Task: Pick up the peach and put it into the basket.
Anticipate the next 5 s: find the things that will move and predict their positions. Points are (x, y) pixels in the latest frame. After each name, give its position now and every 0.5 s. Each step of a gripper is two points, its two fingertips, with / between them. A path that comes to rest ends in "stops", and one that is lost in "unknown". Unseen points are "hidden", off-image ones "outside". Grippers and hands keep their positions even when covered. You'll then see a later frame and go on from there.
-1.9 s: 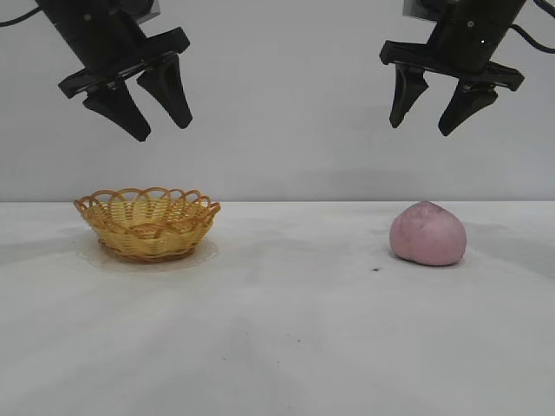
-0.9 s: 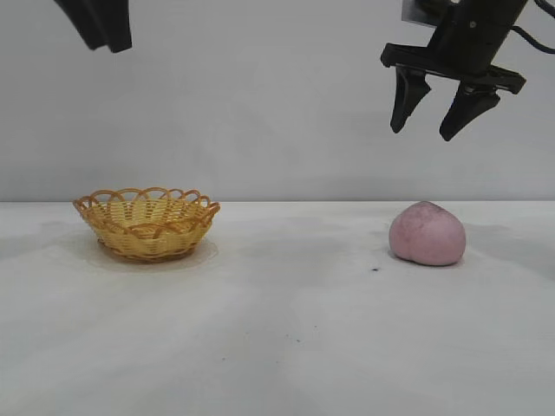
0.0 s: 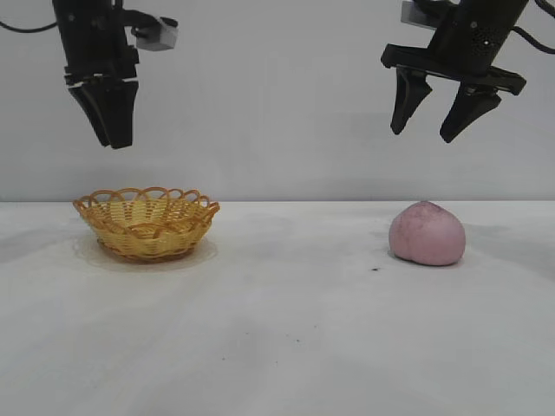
yellow wicker basket: (147, 225) (147, 225) (153, 199) (162, 211) (166, 224) (168, 224) (200, 200) (238, 158) (266, 151) (281, 174) (285, 192)
robot's left gripper: (115, 146)/(123, 149) (123, 178)/(130, 180) (124, 211)/(127, 212) (130, 195)/(133, 196) (130, 193)/(136, 195) (134, 214)/(140, 216) (149, 210)/(152, 210) (184, 151)/(184, 151) (183, 146)/(183, 146) (214, 191)/(214, 191) (211, 199)/(211, 199)

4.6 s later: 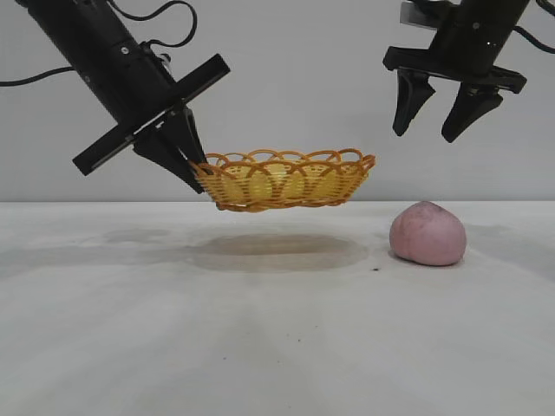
yellow wicker basket: (283, 179) (286, 195) (288, 225) (283, 232) stops
robot's left gripper: (215, 190)/(215, 190) (215, 205)/(215, 205) (210, 219)/(228, 206) (172, 211)/(217, 180) outside/(8, 160) outside outside stops
robot's right gripper: (398, 138)/(427, 142) (398, 138)/(427, 142) (397, 138)/(427, 142) (397, 137)/(427, 142) (397, 138)/(427, 143) (398, 142)/(428, 147) (399, 145)/(430, 151) (399, 145)/(429, 150) (403, 150)/(433, 155) (416, 163)/(447, 170) (409, 177)/(436, 181)

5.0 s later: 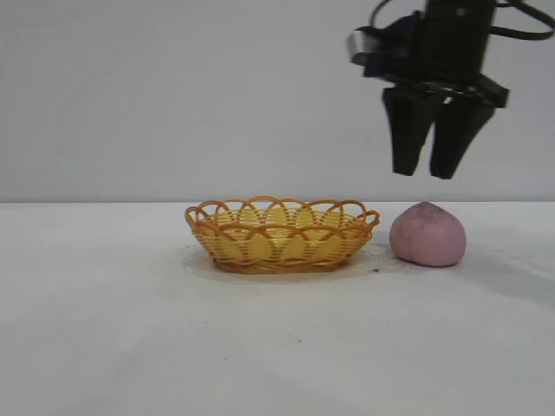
pink peach: (428, 235) (428, 235) (429, 234) (425, 182) (316, 108) (279, 167) (285, 200) (290, 221) stops
robot's right gripper: (402, 179)/(429, 182) (411, 200)/(439, 199) (417, 239)/(429, 239) (415, 172)/(415, 172) (314, 100)/(314, 100) (274, 160)/(274, 160) (278, 193)/(278, 193) (277, 203)/(303, 201) (283, 162)/(309, 161) (443, 118)/(472, 118) outside

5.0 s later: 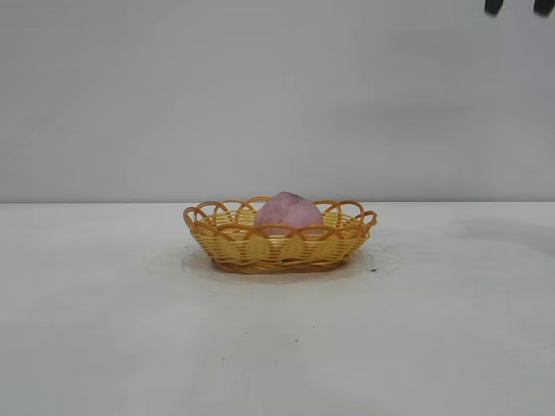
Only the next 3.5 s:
robot's right gripper: (495, 11)/(525, 13) outside outside stops

